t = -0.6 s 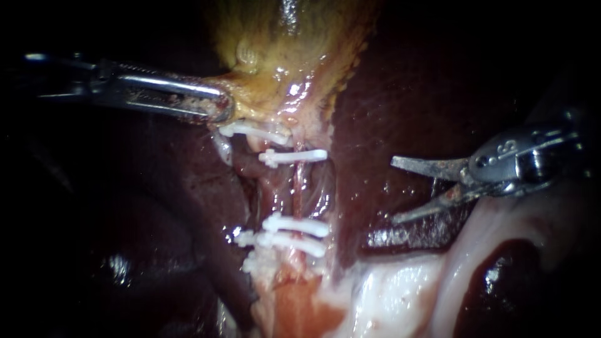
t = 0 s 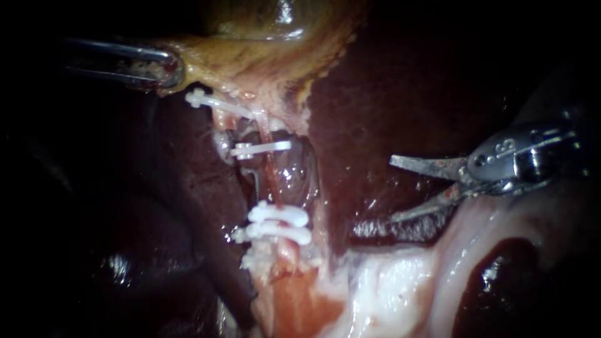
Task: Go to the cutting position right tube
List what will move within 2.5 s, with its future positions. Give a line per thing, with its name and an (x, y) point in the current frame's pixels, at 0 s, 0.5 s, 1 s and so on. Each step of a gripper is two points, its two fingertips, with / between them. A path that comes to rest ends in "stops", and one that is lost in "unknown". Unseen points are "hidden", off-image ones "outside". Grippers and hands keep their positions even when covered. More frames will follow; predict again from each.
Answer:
thin red tube with white clips: (273, 185) (273, 185) (274, 185) (275, 184) (268, 186) (263, 192)
right gripper: (391, 160)/(390, 220) (354, 149)/(351, 208) (283, 150)/(272, 201) (239, 165)/(229, 206) (214, 170)/(206, 209) (197, 181)/(200, 223)

